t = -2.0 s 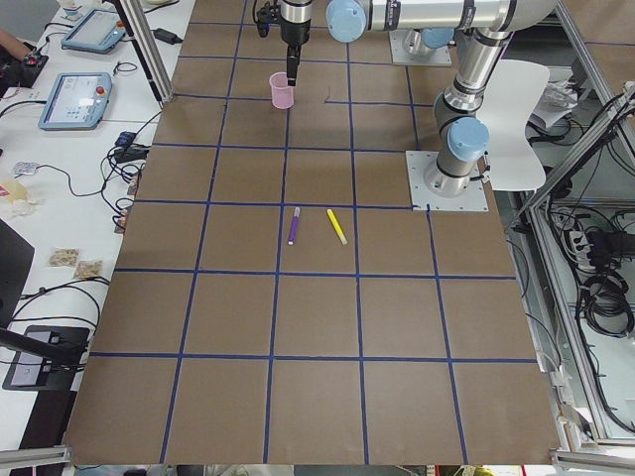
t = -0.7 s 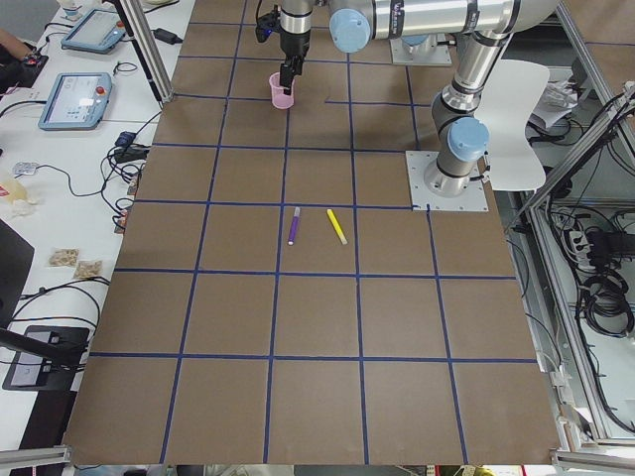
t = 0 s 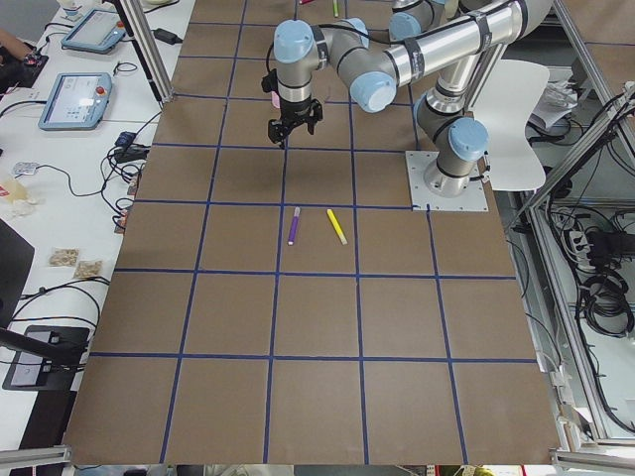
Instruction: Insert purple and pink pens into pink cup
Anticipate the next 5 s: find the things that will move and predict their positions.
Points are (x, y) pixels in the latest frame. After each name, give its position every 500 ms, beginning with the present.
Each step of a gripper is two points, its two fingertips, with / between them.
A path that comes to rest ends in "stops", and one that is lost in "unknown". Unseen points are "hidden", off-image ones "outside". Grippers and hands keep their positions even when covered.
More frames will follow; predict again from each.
purple pen: (294, 225) (294, 225) (294, 225) (294, 225) (294, 225) (294, 225) (294, 225) hidden hidden hidden (278, 190)
pink pen: (308, 0) (308, 0) (308, 0) hidden hidden hidden (283, 18) (276, 32) (271, 50) (277, 63) (281, 72)
robot's left gripper: (283, 145)/(309, 131) (282, 179)/(312, 174) (274, 207)/(303, 212) (268, 228)/(295, 237) (274, 230)/(299, 238) (275, 231)/(299, 237) (277, 233)/(298, 237) (279, 233)/(297, 237) (287, 235)/(289, 236) (283, 230)/(285, 231) (276, 199)/(279, 199)
robot's right gripper: outside outside (307, 2)/outside (306, 2)/outside outside outside (277, 6)/(274, 4) (265, 19)/(262, 17) (259, 44)/(257, 42) (265, 57)/(263, 55) (272, 65)/(269, 63)

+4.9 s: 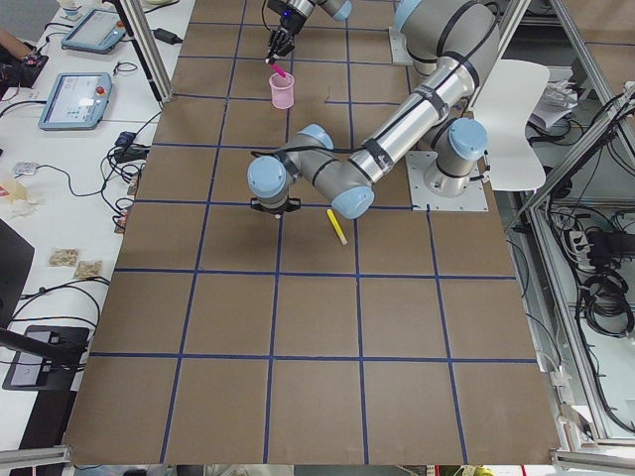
purple pen: (279, 201) (274, 151) (277, 110) (278, 92) (278, 82) (279, 72) (281, 72) (284, 76) (281, 81) stops
pink pen: (281, 72) hidden hidden hidden hidden (279, 85) stops
robot's left gripper: (278, 209)/(280, 209) (274, 161)/(276, 161) (275, 116)/(278, 116) (276, 91)/(278, 90) (274, 78)/(276, 78) (276, 72)/(278, 72) (281, 67)/(283, 68) (286, 70)/(287, 71) (281, 65)/(292, 72) (264, 40)/(286, 57) (246, 45)/(271, 59)
robot's right gripper: (271, 64)/(269, 62) (267, 59)/(261, 54) (246, 24)/(242, 17) (274, 0)/outside outside outside outside outside outside outside outside

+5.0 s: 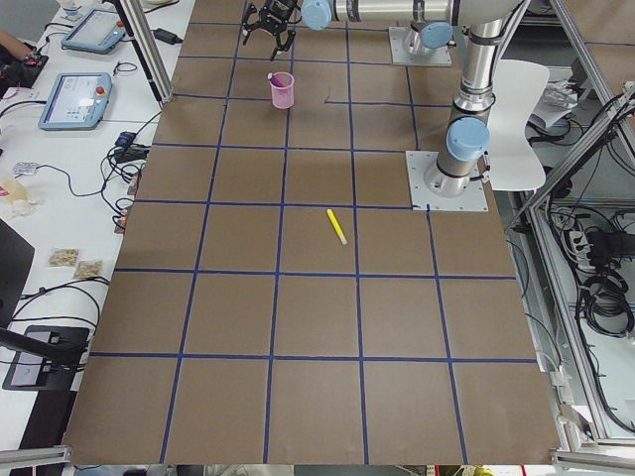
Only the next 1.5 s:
robot's left gripper: (245, 45)/(270, 60) (244, 61)/(269, 65) (274, 75)/(290, 64) (297, 83)/(304, 65)

